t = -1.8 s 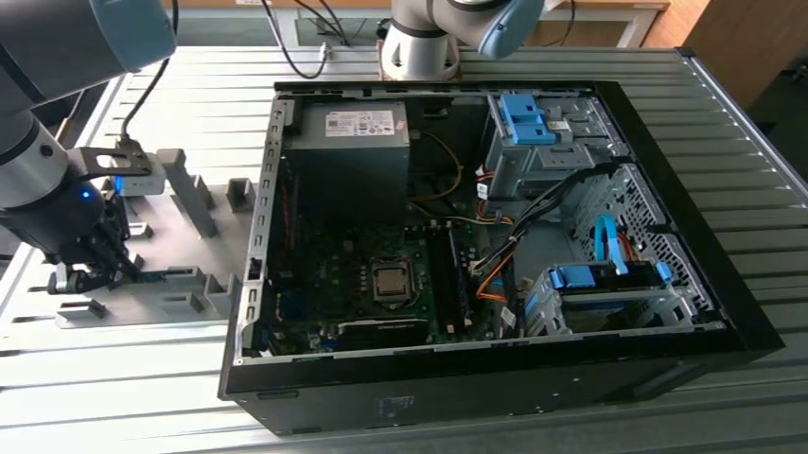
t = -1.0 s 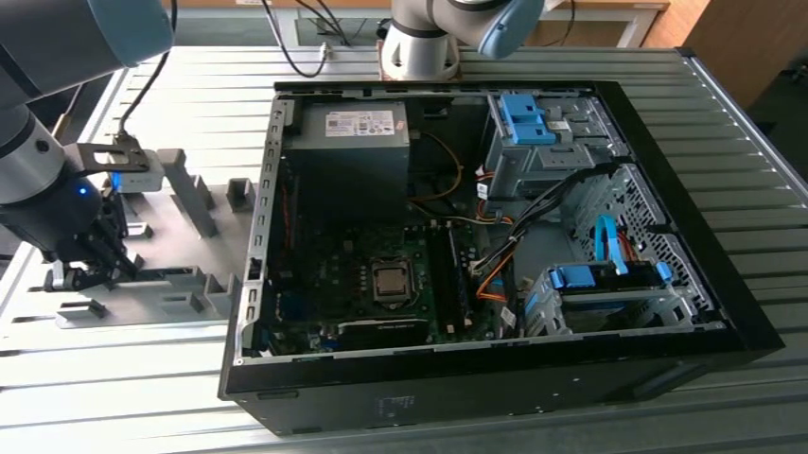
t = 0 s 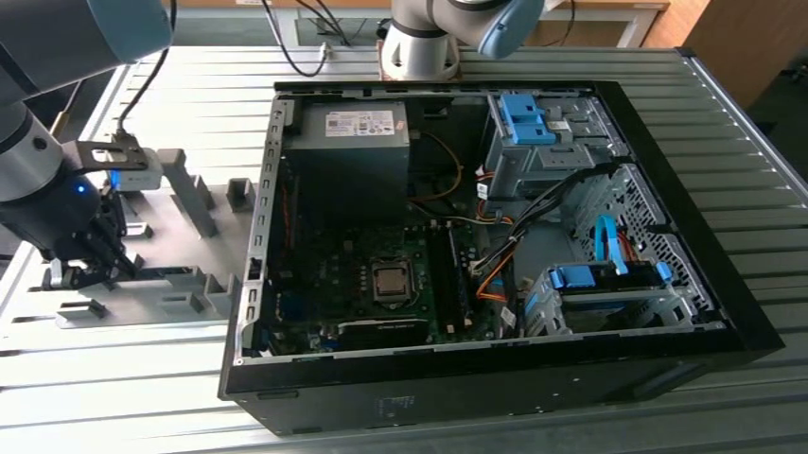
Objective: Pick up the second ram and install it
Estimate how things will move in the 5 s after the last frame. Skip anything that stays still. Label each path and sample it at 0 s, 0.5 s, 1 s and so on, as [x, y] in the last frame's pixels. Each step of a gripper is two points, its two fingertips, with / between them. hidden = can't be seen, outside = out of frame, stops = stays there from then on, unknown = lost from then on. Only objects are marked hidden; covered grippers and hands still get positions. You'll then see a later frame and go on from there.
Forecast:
green RAM stick: [134, 274] [131, 272] [129, 270] [128, 269] [127, 268] [126, 267] [124, 265] [122, 264] stops
gripper: [129, 275]/[128, 278] [127, 273]/[126, 276] [125, 272]/[124, 275] [124, 270]/[123, 273] [122, 269]/[121, 272] [121, 267]/[120, 271] [120, 266]/[119, 269] [119, 265]/[117, 268] stops

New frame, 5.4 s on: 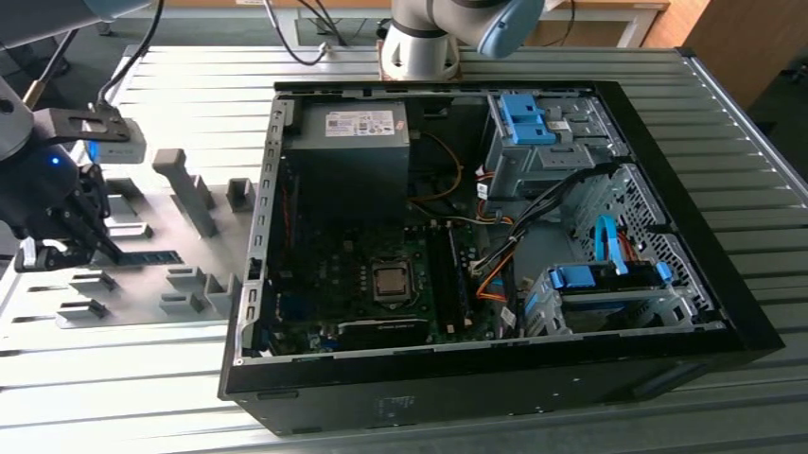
green RAM stick: [117, 259] [115, 256] [113, 254] [111, 251] [109, 248] [106, 244] [103, 240] [100, 237] [97, 233] [93, 229] [89, 224]
gripper: [113, 260]/[112, 263] [111, 257]/[110, 261] [108, 255]/[107, 258] [105, 252]/[104, 255] [102, 249]/[101, 252] [99, 246]/[98, 250] [96, 243]/[94, 246] [91, 239]/[90, 242] [87, 234]/[86, 238] [83, 230]/[81, 234] [78, 226]/[77, 229]

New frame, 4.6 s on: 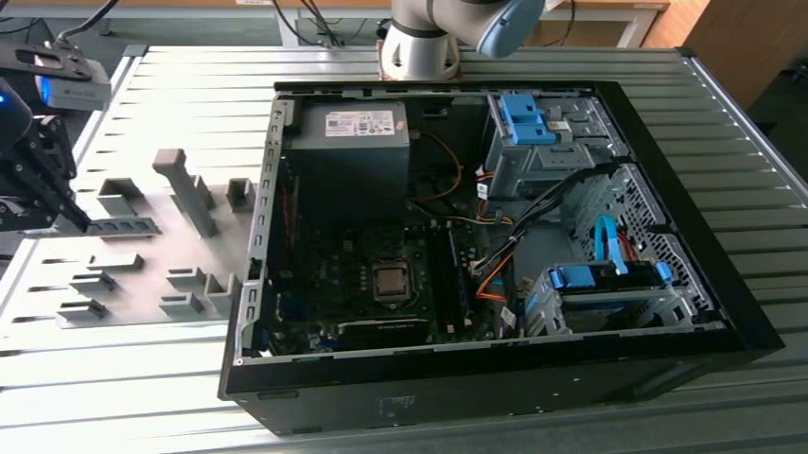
green RAM stick: [92, 228] [88, 222] [83, 216] [79, 210] [74, 205] [70, 199] [65, 194] [61, 187] [52, 181] [44, 175] [35, 168]
gripper: [82, 229]/[80, 233] [77, 224]/[75, 228] [70, 218]/[69, 222] [65, 213]/[63, 216] [60, 207]/[58, 211] [53, 201]/[52, 205] [48, 195]/[46, 199] [42, 190]/[40, 193] [36, 184]/[34, 188] [30, 178]/[28, 182] [24, 172]/[22, 176]

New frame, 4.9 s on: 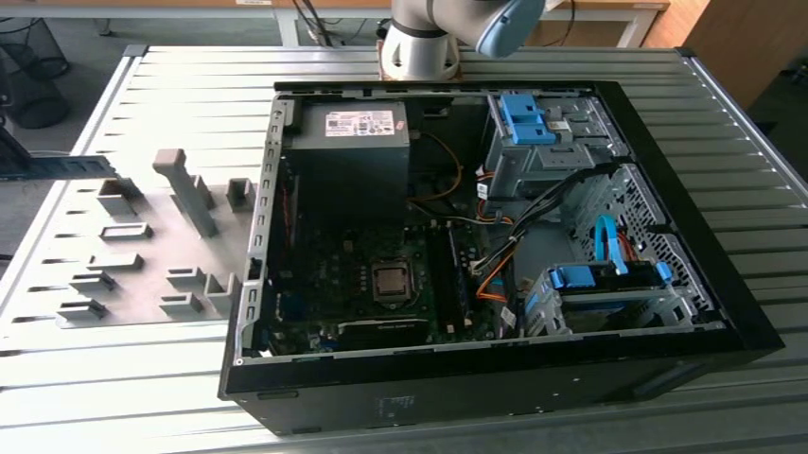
green RAM stick: [37, 169] [30, 162] [23, 155] [20, 153] [20, 151] [22, 151] [24, 151] [26, 151] [29, 151] stops
gripper: [25, 173]/[23, 177] [18, 167]/[16, 170] [11, 159]/[9, 163] [8, 156]/[5, 160] [8, 156]/[5, 159] [11, 156]/[8, 159] [13, 156]/[11, 159] [16, 155]/[14, 159] [19, 155]/[17, 159] stops

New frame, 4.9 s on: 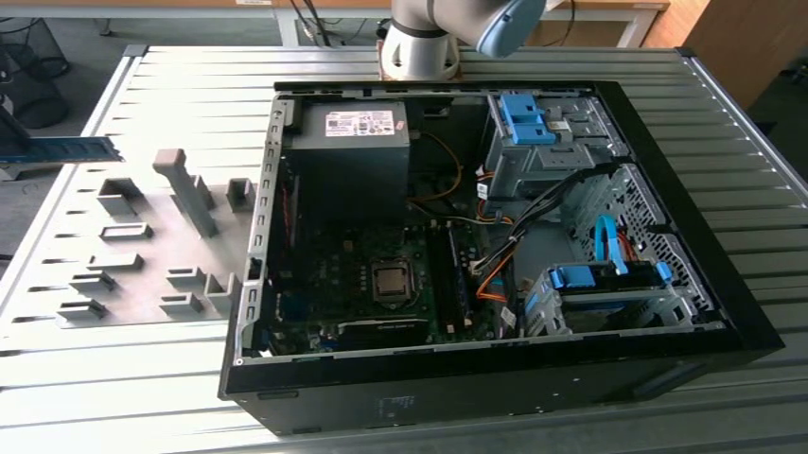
green RAM stick: [34, 150] [38, 150] [41, 150] [44, 150] [48, 150] [52, 150] [58, 150] [65, 149] [73, 149] [79, 149] [85, 149]
gripper: [24, 155]/[22, 159] [27, 155]/[25, 159] [30, 155]/[28, 159] [34, 155]/[32, 159] [39, 155]/[37, 159] [45, 155]/[42, 159] [51, 155]/[49, 158] [58, 155]/[56, 158] [65, 154]/[63, 158] [72, 154]/[71, 158] [80, 154]/[78, 158]

